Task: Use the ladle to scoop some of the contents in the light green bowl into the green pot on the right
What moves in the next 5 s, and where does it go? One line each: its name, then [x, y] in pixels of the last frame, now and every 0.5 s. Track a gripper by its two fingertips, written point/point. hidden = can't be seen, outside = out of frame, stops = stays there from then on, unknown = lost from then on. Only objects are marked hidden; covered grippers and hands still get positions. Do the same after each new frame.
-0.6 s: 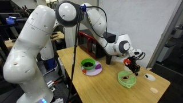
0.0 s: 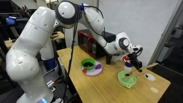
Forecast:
wooden ladle: [138, 71] [138, 68] [137, 65] [137, 63] [136, 63] [136, 62] [135, 63] [134, 63] [134, 63] [134, 62] [134, 60]
small black beans: [128, 75] [128, 74] [129, 73] [129, 72] [129, 72] [129, 72] [128, 74] [126, 76] [125, 78] [125, 78] [124, 79]
gripper: [141, 72]/[139, 71] [144, 66]/[142, 66] [142, 65]/[140, 65] [139, 61]/[138, 61] [138, 62]/[137, 62] [139, 61]/[138, 61] [137, 60]/[137, 61] [136, 62]/[136, 63] [136, 61]/[136, 62] [136, 59]/[136, 60] [136, 57]/[136, 58]

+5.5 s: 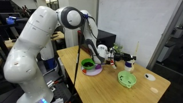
wooden ladle: [134, 60] [134, 63] [134, 65] [130, 66] [123, 64] [118, 62] [114, 59] [106, 64] [100, 70] [100, 75] [101, 79]
gripper: [136, 58]/[135, 59] [137, 63]/[137, 64] [137, 64]/[136, 65] [133, 65]/[132, 65] [126, 64]/[124, 64] [125, 58]/[123, 58] [118, 57]/[116, 57] [109, 63]/[107, 63] [103, 70]/[101, 69] [104, 80]/[102, 80] [105, 83]/[101, 81]

